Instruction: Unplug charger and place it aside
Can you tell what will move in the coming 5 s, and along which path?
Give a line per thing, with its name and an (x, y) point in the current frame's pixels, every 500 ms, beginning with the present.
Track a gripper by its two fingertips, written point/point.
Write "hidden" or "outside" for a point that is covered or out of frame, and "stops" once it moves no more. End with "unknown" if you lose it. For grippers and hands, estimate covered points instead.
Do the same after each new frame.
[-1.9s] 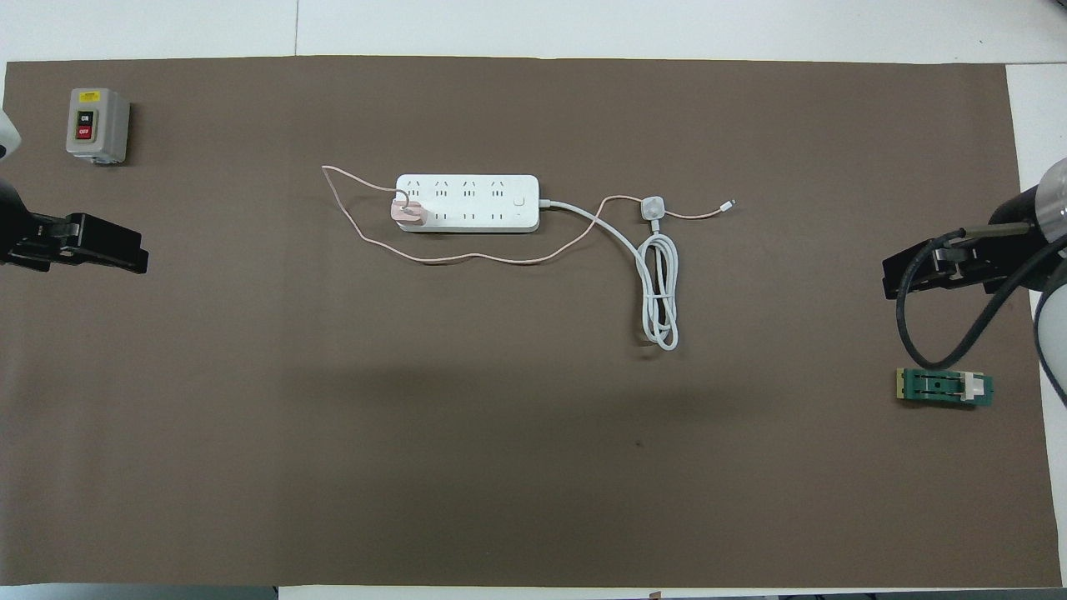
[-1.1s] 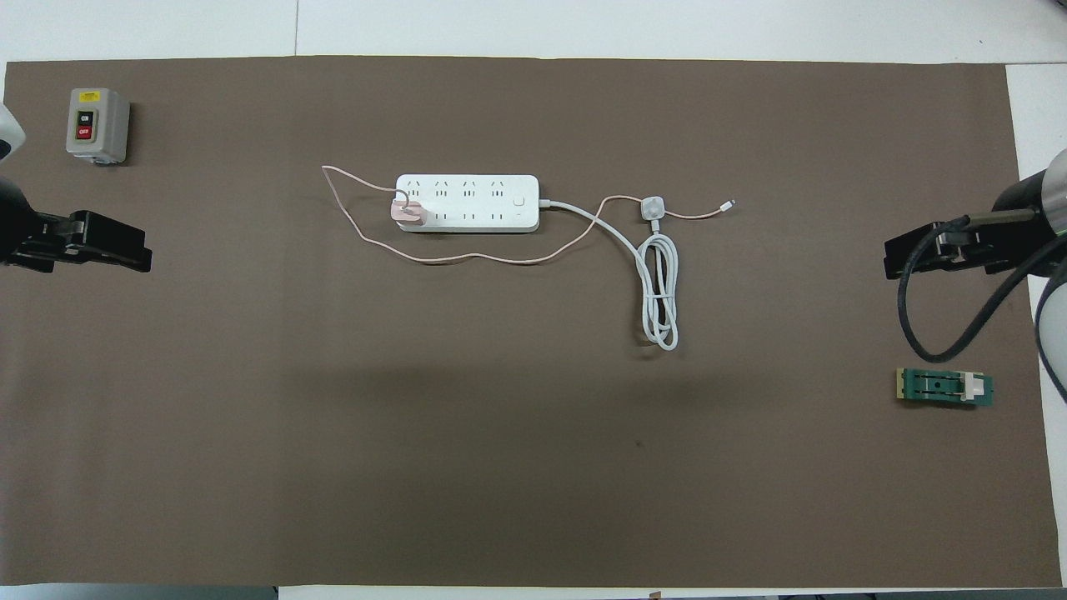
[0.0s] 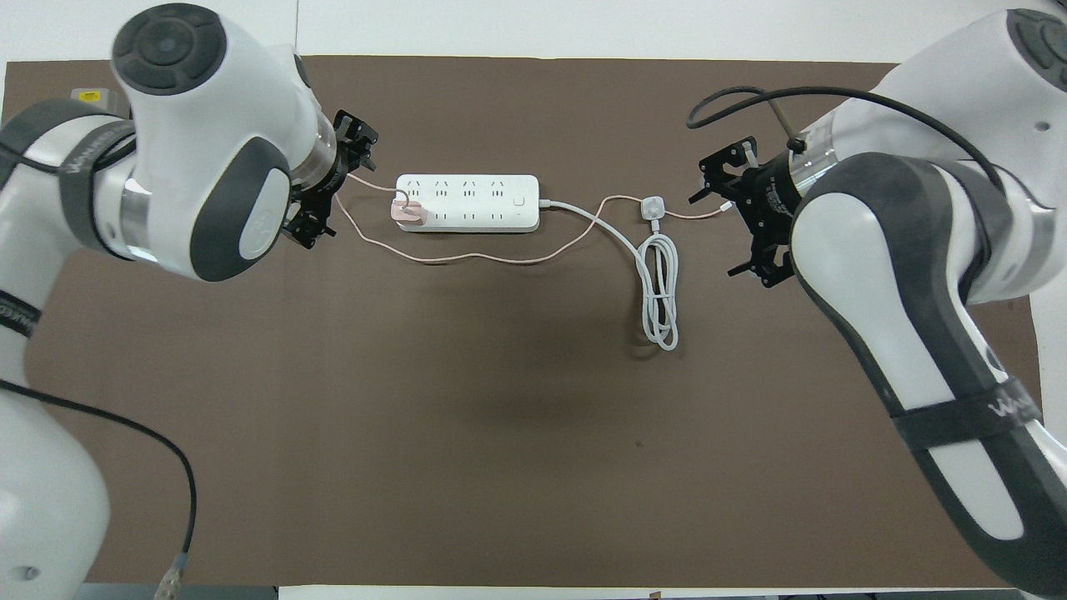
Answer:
robot's left gripper: (372, 163)/(340, 224) (393, 157)/(382, 218) (393, 156)/(389, 216) (408, 176)/(405, 234) (405, 186)/(403, 245) (405, 184)/(402, 243) (405, 199)/(402, 232) (405, 203)/(403, 222) (405, 202)/(403, 222) (402, 200)/(399, 220) (394, 205)/(388, 225)
robot's right gripper: (726, 266)/(691, 200) (622, 245)/(613, 181) (567, 255)/(565, 196) (537, 243)/(537, 187) (523, 224)/(525, 169) (512, 230)/(512, 174) (509, 237)/(504, 182) (515, 234)/(510, 178) (522, 229)/(519, 173) stops

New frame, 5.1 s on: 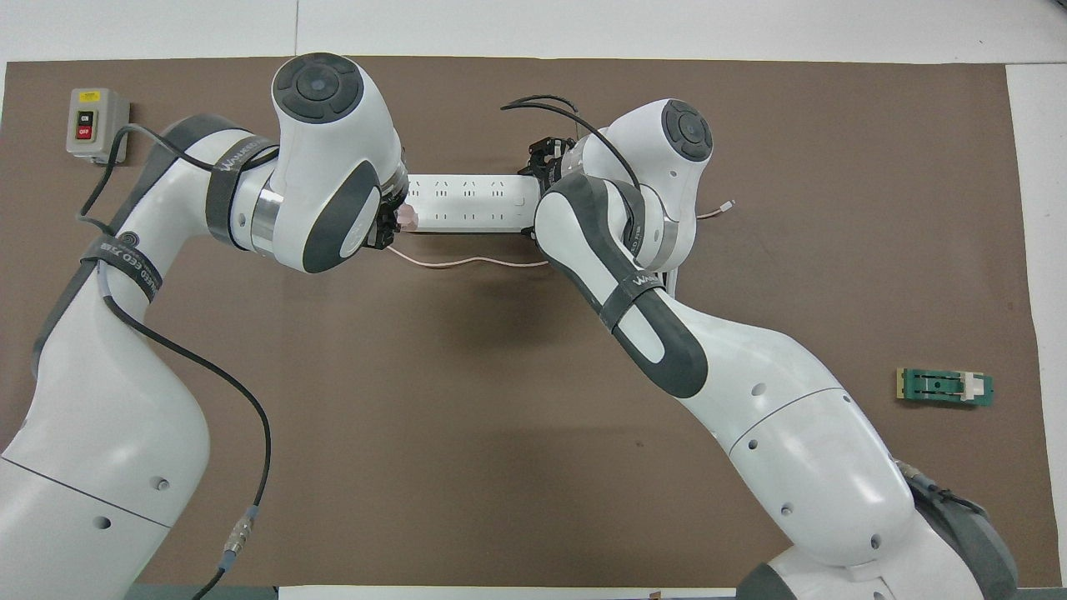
pink charger: (402, 217) (364, 232) (271, 279) (220, 329) (236, 360) (213, 353) stops
robot's left gripper: (389, 207)/(382, 226) (365, 229)/(346, 243) (271, 256)/(247, 263) (238, 335)/(215, 337) (235, 358)/(209, 360) (149, 356)/(82, 360) (51, 289)/outside outside (49, 237)/outside (124, 264)/(33, 262) (148, 280)/(58, 274)
robot's right gripper: (526, 228)/(523, 177) (541, 215)/(537, 158) (565, 215)/(561, 154) (601, 226)/(585, 163) (771, 251)/(710, 212) (881, 255)/(804, 236) (985, 267)/(896, 257) (1012, 288)/(920, 277) (999, 280)/(907, 272) (1005, 274)/(913, 273) (1004, 272)/(911, 271)

